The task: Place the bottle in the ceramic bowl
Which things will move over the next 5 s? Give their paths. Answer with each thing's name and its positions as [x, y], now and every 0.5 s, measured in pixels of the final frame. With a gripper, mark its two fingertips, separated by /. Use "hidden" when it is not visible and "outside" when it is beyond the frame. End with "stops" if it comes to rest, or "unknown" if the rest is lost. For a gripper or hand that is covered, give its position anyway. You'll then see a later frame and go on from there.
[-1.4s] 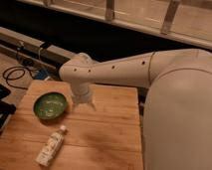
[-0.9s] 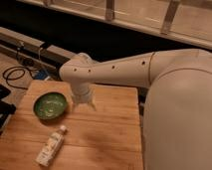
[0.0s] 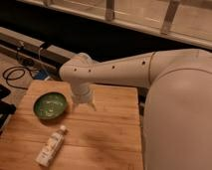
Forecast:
robot's right gripper: [74, 112]/[95, 110] [74, 112]/[95, 110] [68, 114]/[89, 113] [67, 115]/[88, 113] [67, 115]/[88, 114] [55, 118]/[75, 114] [38, 124]/[60, 117] [46, 134]/[66, 125] [51, 138]/[72, 129] [49, 141]/[69, 132] [48, 141]/[69, 132]

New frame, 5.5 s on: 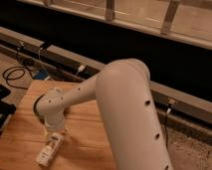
plastic bottle with white label: [51, 147] [53, 147] [56, 147] [58, 143] [65, 129] [65, 112] [66, 105] [62, 103] [49, 96] [44, 92] [44, 92]
robot's right gripper: [46, 142]/[66, 135] [44, 145]/[64, 138] [51, 144]/[60, 141] [58, 138]/[59, 138] [68, 123]/[69, 123] [67, 104]/[68, 103] [66, 102]/[67, 101] [64, 100]/[66, 99] [48, 93]/[50, 92] [42, 88]/[43, 88] [40, 91]/[47, 87]

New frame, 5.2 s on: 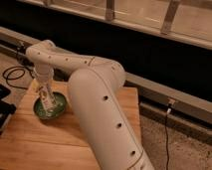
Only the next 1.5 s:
plastic bottle with white label: [44, 92] [47, 93] [49, 93] [52, 93]
robot's right gripper: [38, 92]/[50, 86] [33, 93]/[54, 83] stops

